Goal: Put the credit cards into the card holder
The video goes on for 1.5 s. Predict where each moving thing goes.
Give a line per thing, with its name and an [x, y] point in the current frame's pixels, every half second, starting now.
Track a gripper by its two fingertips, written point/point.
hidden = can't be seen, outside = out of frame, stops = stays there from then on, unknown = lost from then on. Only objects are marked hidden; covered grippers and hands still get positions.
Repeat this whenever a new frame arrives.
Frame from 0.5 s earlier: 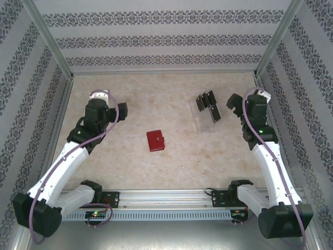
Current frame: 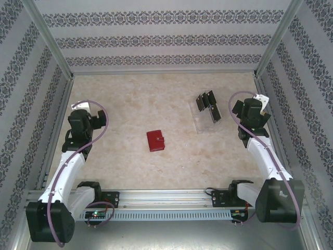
robot's left gripper: [79, 114]/[100, 111] [90, 123]/[108, 121] [98, 119]/[115, 119] [99, 117]/[116, 117]
robot's right gripper: [243, 104]/[261, 113] [231, 116]/[250, 122] [219, 118]/[236, 120] [219, 113]/[237, 115]

